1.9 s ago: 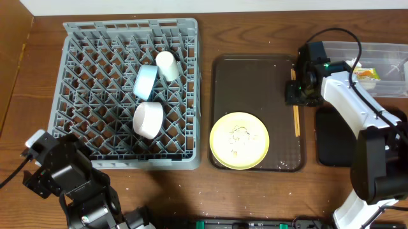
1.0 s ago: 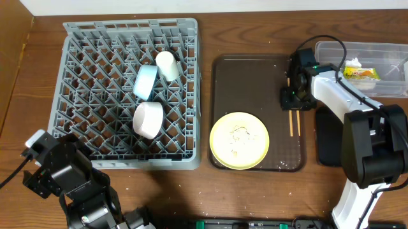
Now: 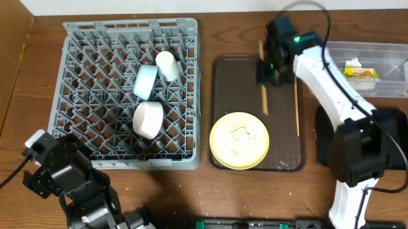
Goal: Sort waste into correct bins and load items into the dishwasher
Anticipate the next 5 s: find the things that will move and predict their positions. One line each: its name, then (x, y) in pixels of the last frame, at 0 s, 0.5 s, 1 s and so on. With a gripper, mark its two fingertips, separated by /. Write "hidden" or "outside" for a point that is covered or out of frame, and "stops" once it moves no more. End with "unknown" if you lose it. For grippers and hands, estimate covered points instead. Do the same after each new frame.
wooden chopstick: (263, 78) (219, 78) (185, 79) (187, 85) (188, 91) (190, 95) stops
wooden chopstick: (296, 102) (296, 102) (296, 102) (296, 102) (296, 102) (296, 102) (295, 103) (283, 98) (254, 79) (210, 83) (184, 94)
right gripper: (261, 78)/(266, 78) (218, 80)/(222, 80) (189, 83)/(194, 83) (221, 84)/(232, 85) (254, 85)/(270, 86) (280, 88)/(300, 89) (283, 94)/(298, 94) (281, 91)/(286, 91) (254, 72)/(257, 72) (208, 76)/(212, 76) (178, 79)/(188, 80)

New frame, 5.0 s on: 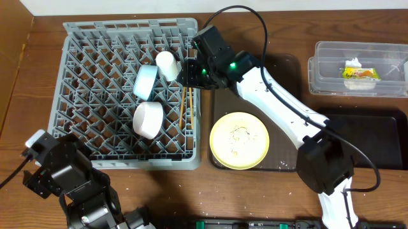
yellow plate: (239, 141) (239, 141) (239, 141) (241, 139) (246, 136) (257, 130) stops
rice and food scraps: (240, 138) (240, 138) (240, 138) (242, 137) (247, 134) (258, 128) stops
right gripper: (178, 79)/(188, 80) (203, 78)/(220, 80) (260, 101)/(280, 101) (262, 113)/(276, 111) (266, 122)/(273, 120) (281, 103)/(295, 103) (238, 114)/(255, 110) (227, 119)/(242, 117) (227, 121)/(241, 121) (226, 123)/(239, 125) (226, 124)/(240, 126)

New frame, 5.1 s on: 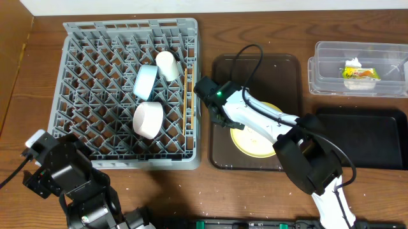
yellow plate: (259, 129) (265, 128) (268, 128) (275, 120) (282, 106) (309, 96) (356, 101) (379, 107) (372, 113) (359, 120) (357, 119)
rice and food scraps: (259, 127) (266, 127) (269, 127) (275, 120) (280, 106) (309, 98) (356, 103) (377, 109) (378, 124) (365, 132) (363, 131)
right gripper: (226, 125)/(240, 127) (232, 128)/(243, 127) (240, 132)/(245, 129) (246, 123)/(251, 120) (250, 109)/(255, 106) (277, 89)/(282, 86) (323, 82)/(328, 79) (359, 83)/(365, 83) (356, 86)/(361, 88) (348, 91)/(354, 93) (349, 90)/(355, 92)

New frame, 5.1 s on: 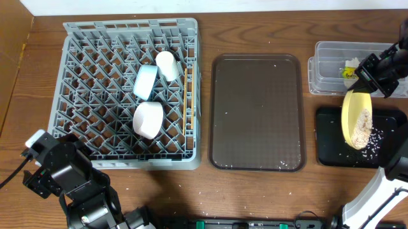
yellow plate: (357, 119) (360, 117) (363, 116) (363, 116) (361, 118) (356, 117) (362, 116) (367, 115) (368, 118) (364, 113) (345, 92)
rice and food scraps: (363, 130) (365, 133) (368, 137) stops
right gripper: (350, 89)/(356, 92) (356, 87)/(361, 90) (361, 85)/(367, 89) (361, 86)/(367, 89) (360, 87)/(366, 91) (359, 89)/(365, 93) (371, 90)/(375, 94) (379, 90)/(384, 94) (379, 94)/(384, 97) (375, 90)/(379, 94) (352, 73)/(356, 77)

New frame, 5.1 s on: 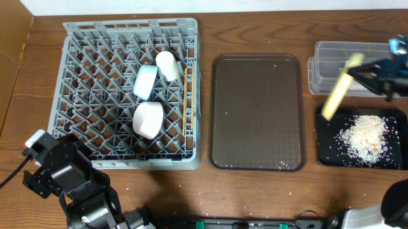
yellow plate: (342, 87) (236, 41) (195, 59) (182, 77) stops
right gripper: (347, 69)/(351, 73) (234, 38)/(238, 41) (190, 51)/(194, 54) (188, 64)/(193, 68) (256, 98)/(261, 109) (266, 133)/(272, 149) (263, 149)/(269, 165) (261, 148)/(272, 170) (279, 143)/(299, 157) (301, 137)/(333, 138) (322, 131)/(362, 129)

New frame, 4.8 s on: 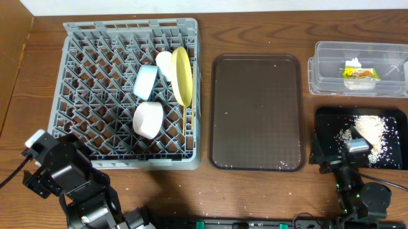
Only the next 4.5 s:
left gripper: (26, 172)/(66, 136) (26, 172)/(66, 136) (26, 172)/(66, 136) (26, 172)/(66, 136) (32, 167)/(73, 134) (61, 143)/(107, 123) (99, 137)/(138, 123) (112, 135)/(148, 124) (118, 132)/(153, 125) (122, 130)/(156, 126)
right gripper: (314, 134)/(353, 127) (330, 128)/(371, 130) stops

